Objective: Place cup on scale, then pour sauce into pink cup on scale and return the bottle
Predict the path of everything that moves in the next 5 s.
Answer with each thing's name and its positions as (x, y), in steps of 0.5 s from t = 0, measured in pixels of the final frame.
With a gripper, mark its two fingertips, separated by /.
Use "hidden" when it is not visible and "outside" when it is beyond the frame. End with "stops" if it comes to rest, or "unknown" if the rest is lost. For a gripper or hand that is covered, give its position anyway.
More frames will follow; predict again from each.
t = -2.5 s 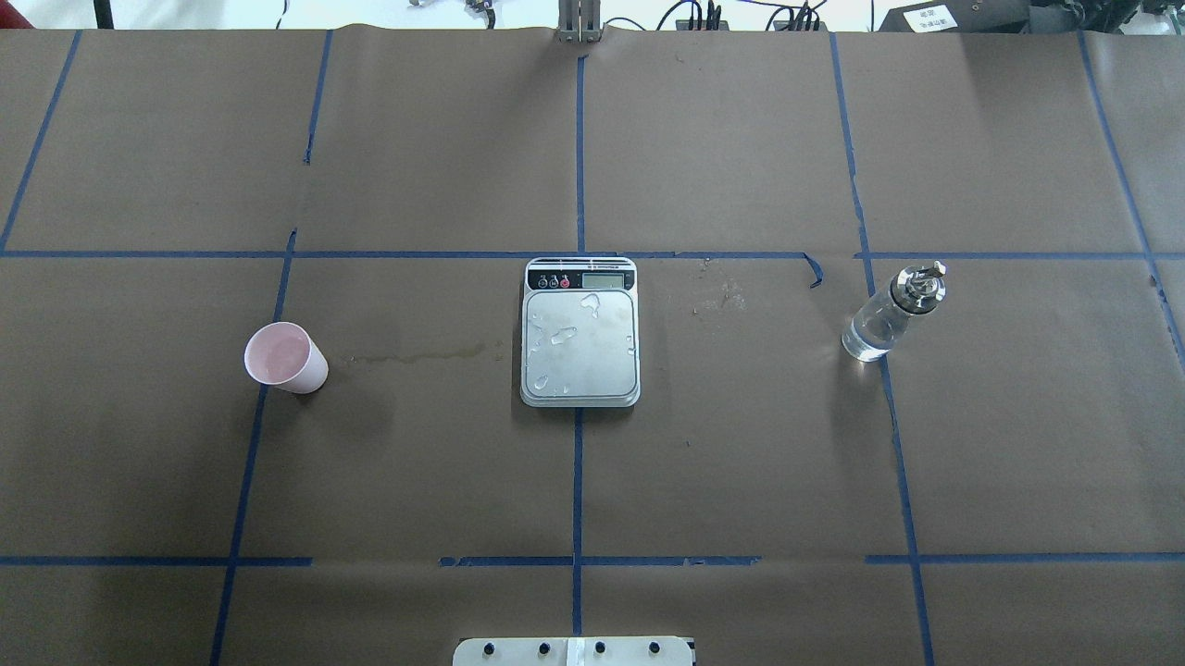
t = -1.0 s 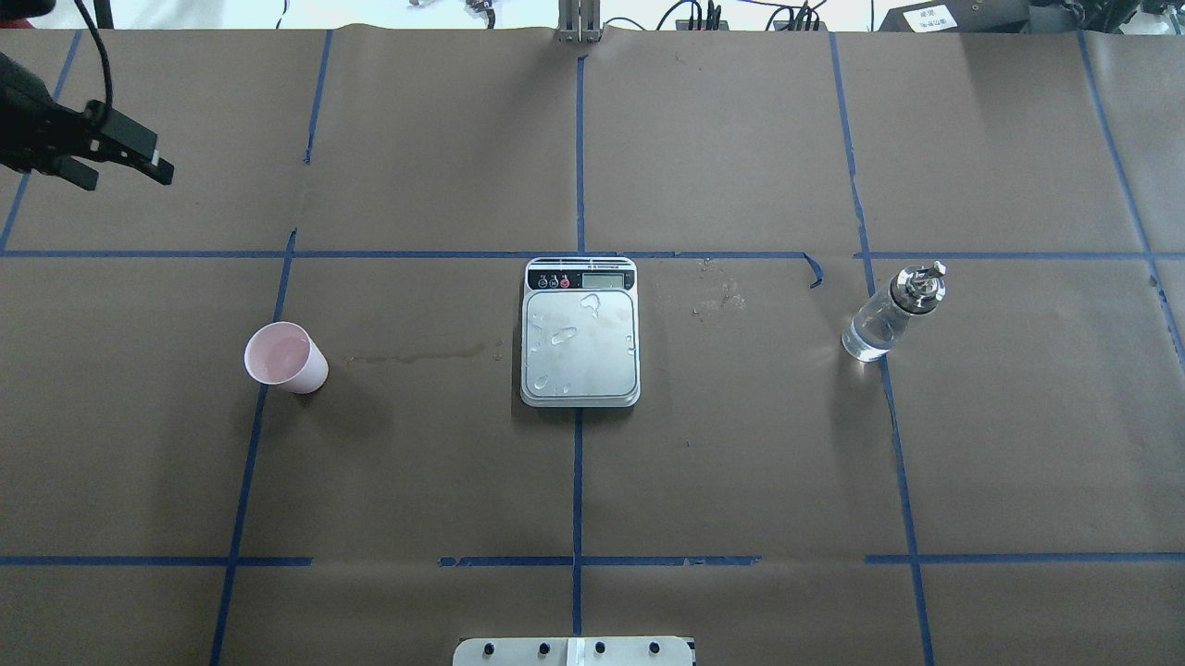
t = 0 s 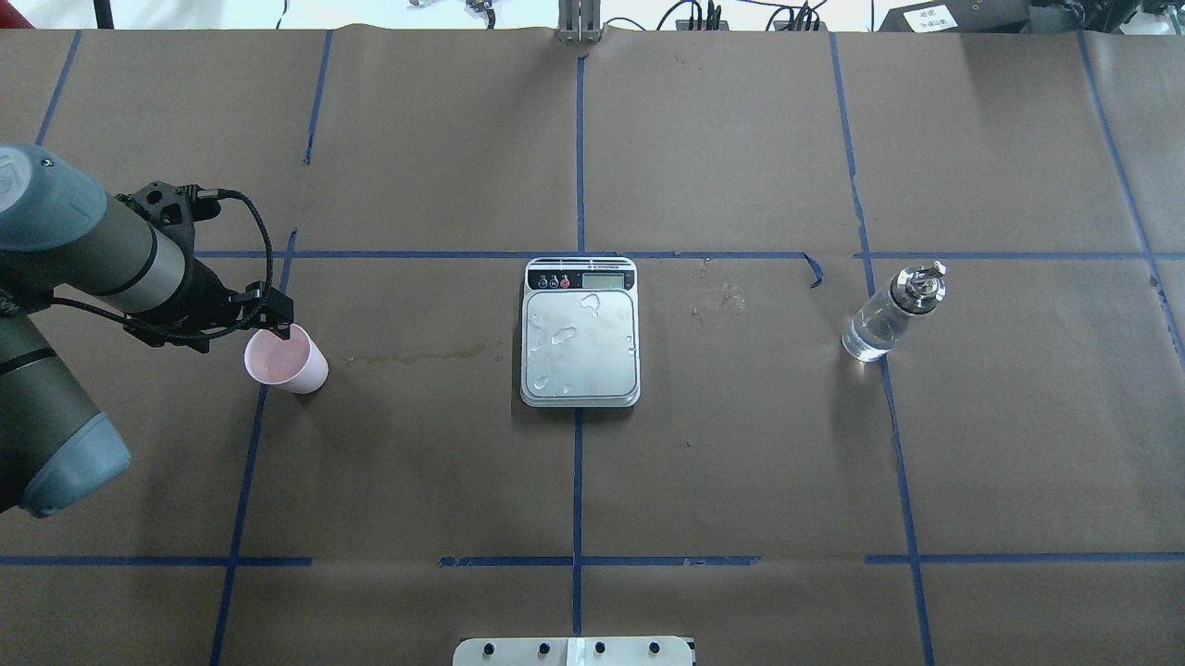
pink cup: (285, 357) (285, 357) (285, 357) (287, 350) (290, 343) (345, 296) (470, 277) (556, 314) (597, 333) (593, 330) (588, 327)
robot's left gripper: (212, 344)/(286, 332) (208, 353)/(280, 342) (213, 356)/(283, 346) (229, 372)/(293, 363) (267, 365)/(269, 364) (294, 305)/(297, 304) (455, 293)/(457, 292) (560, 336)/(562, 335) (569, 347)/(572, 346) (567, 347)/(569, 345) (559, 342)/(561, 340)

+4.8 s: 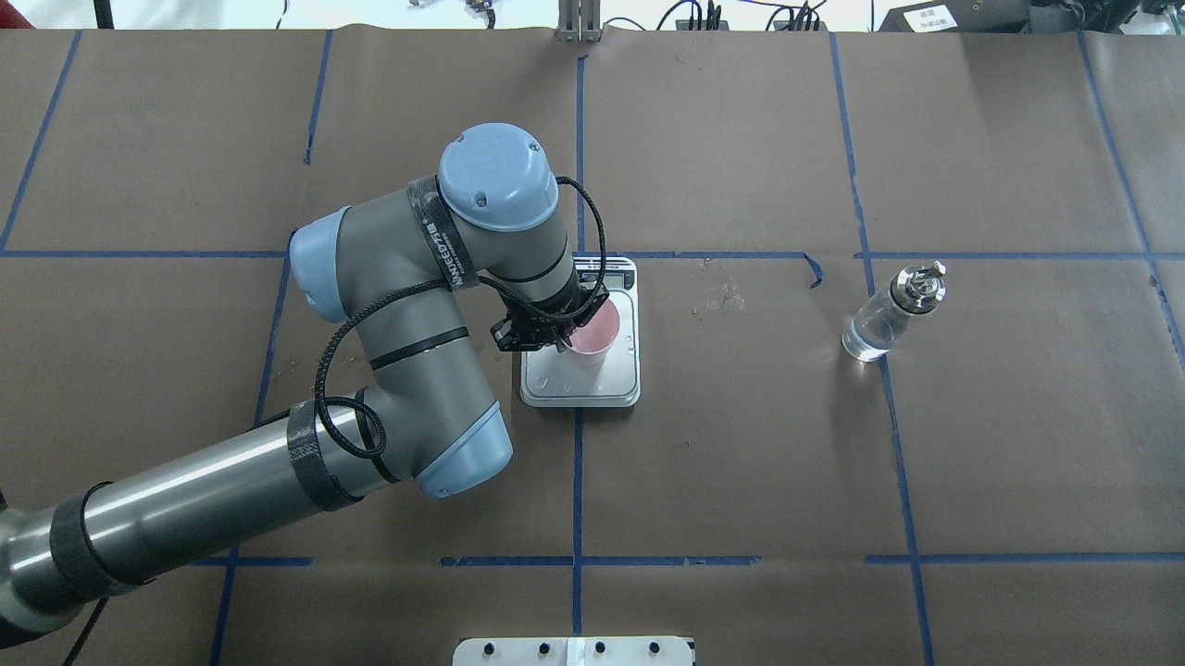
robot's left gripper: (562, 344)/(564, 343) (558, 340)/(560, 338) (534, 331)/(577, 309) (499, 309)/(575, 273) (408, 231)/(491, 195) (233, 131)/(326, 111) (10, 69)/(110, 79) outside/(43, 97) outside/(10, 130) stops
robot's right gripper: outside outside outside outside outside (1045, 312)/(1129, 336) (928, 335)/(1006, 361) (886, 337)/(960, 353) (871, 328)/(944, 339) (858, 328)/(930, 335) (848, 311)/(920, 317)

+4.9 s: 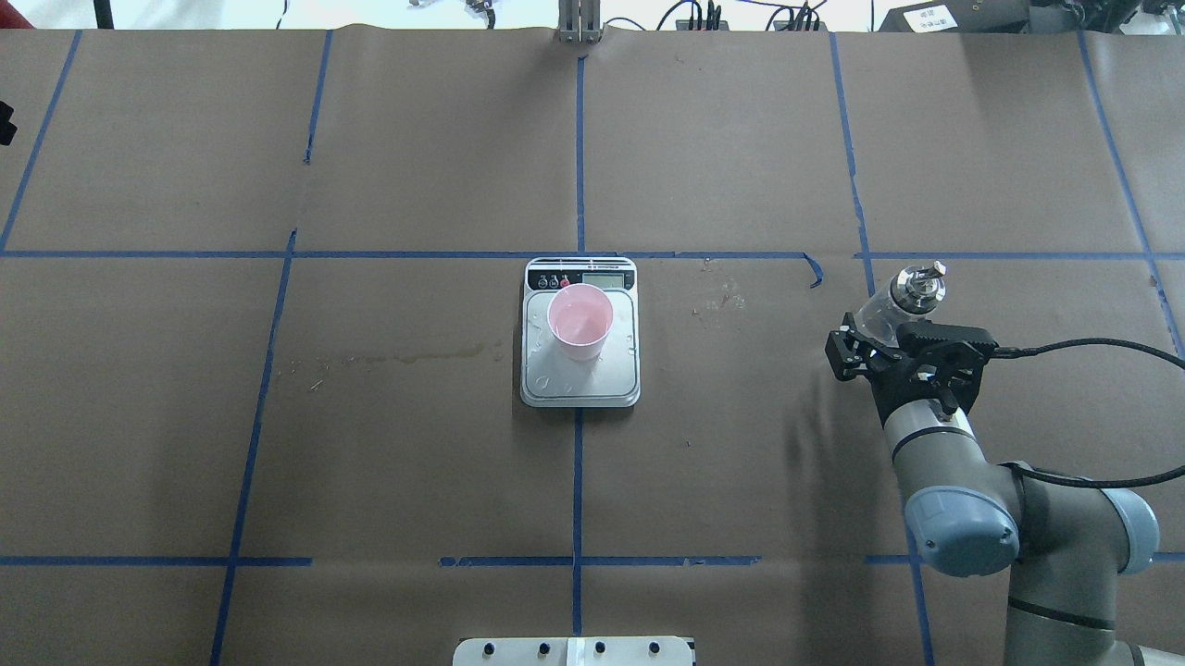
clear glass bottle with metal spout: (892, 313) (894, 309) (887, 304) (870, 266) (818, 236) (764, 226) (747, 237) (737, 246) (727, 254) (725, 252) (726, 243)
robot's left gripper: outside/(6, 136) outside/(4, 134) outside/(5, 133) outside/(6, 132) outside outside outside outside outside outside outside
robot's right gripper: (850, 316)/(922, 323) (857, 292)/(929, 299) (854, 281)/(917, 287) (841, 243)/(893, 245) (788, 215)/(844, 204) (746, 212)/(800, 186) (715, 235)/(754, 199) (717, 243)/(743, 210) (705, 253)/(721, 223) (699, 243)/(701, 213) (710, 236)/(700, 208)

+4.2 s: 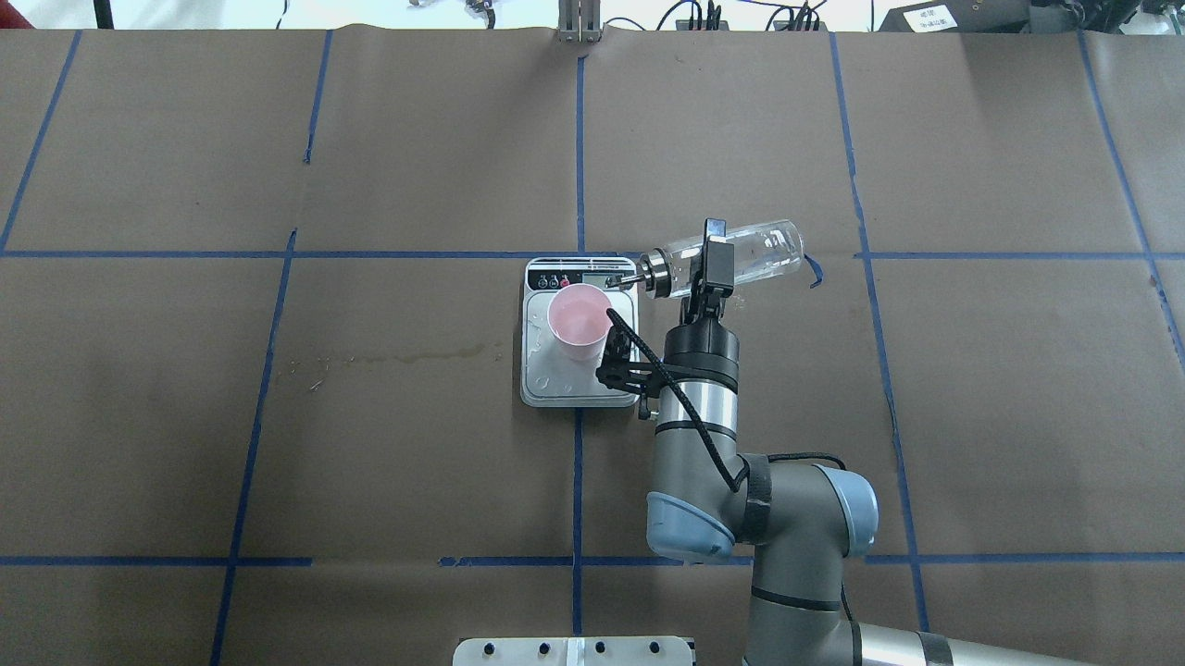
clear glass bottle with metal spout: (724, 257) (725, 249) (727, 240) (728, 234) (726, 247) (723, 259) (710, 266) (744, 276) (798, 272) (861, 282) (911, 290)
robot's right gripper: (701, 251)/(712, 220) (702, 239)/(698, 209) (713, 234)/(701, 206) (714, 231)/(699, 204) (708, 239)/(706, 210) (700, 251)/(715, 222) (684, 255)/(720, 228) (724, 262)/(780, 244) (758, 249)/(816, 244) (825, 258)/(880, 256) (881, 265)/(934, 267)

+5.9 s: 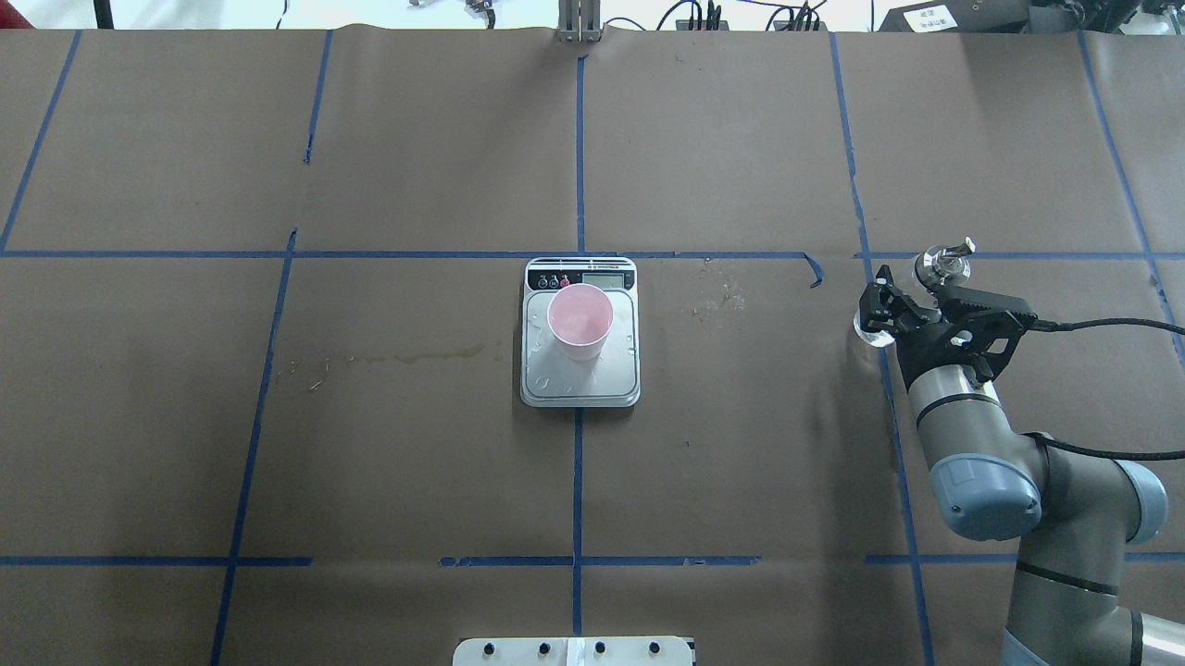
robot's right gripper: (884, 269)/(932, 277) (880, 271)/(928, 279) (888, 274)/(937, 280) (871, 279)/(940, 288) (865, 291)/(934, 300) (877, 315)/(947, 325) (882, 355)/(958, 365) (895, 399)/(978, 414) (969, 368)/(1057, 382) (1105, 280)/(1181, 287) outside

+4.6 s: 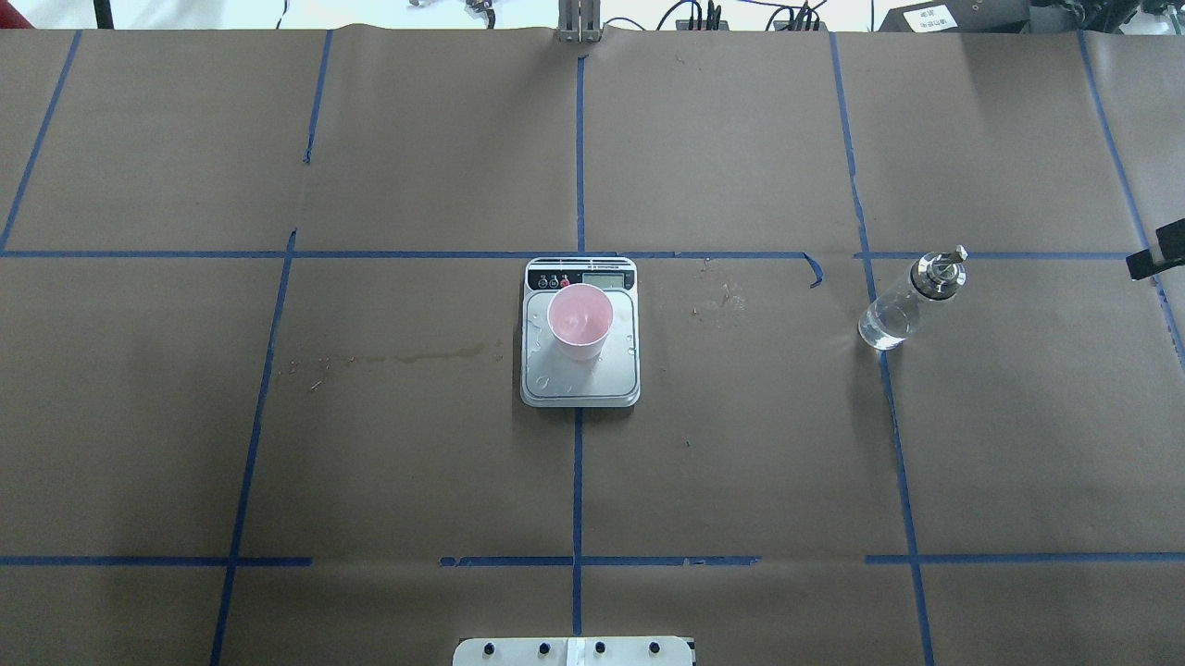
robot's right gripper: (1134, 269)/outside outside outside outside outside outside outside outside outside stops

